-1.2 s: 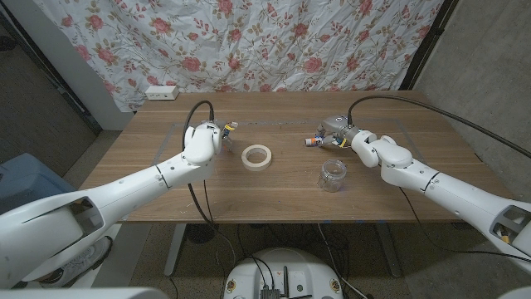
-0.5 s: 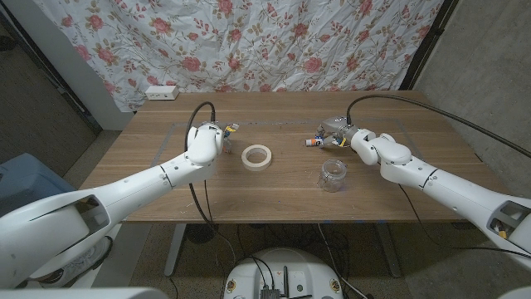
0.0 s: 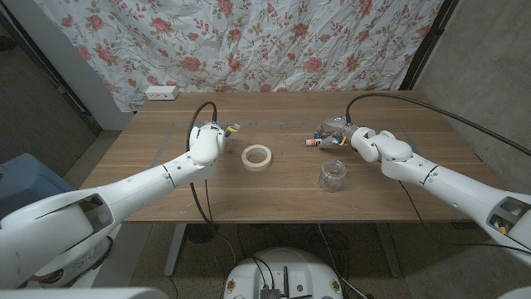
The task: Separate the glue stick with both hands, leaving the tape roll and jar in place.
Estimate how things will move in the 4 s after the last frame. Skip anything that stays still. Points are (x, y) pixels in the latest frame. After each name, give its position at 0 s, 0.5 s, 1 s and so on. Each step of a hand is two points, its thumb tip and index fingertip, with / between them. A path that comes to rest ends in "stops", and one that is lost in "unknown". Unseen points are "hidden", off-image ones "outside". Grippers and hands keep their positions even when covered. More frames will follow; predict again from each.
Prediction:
left robot hand: (239, 126)/(229, 151) (239, 126)/(229, 150) (239, 126)/(229, 149) (238, 125)/(231, 146) (235, 125)/(231, 143) (229, 125)/(232, 140) (227, 124)/(234, 136) (228, 120)/(237, 129) (228, 118)/(236, 124)
right robot hand: (318, 147)/(314, 138) (317, 147)/(314, 137) (316, 148)/(313, 135) (314, 149)/(311, 134) (310, 147)/(310, 131) (306, 142)/(310, 126) (304, 131)/(309, 120) (307, 122)/(313, 113) (312, 114)/(317, 110)

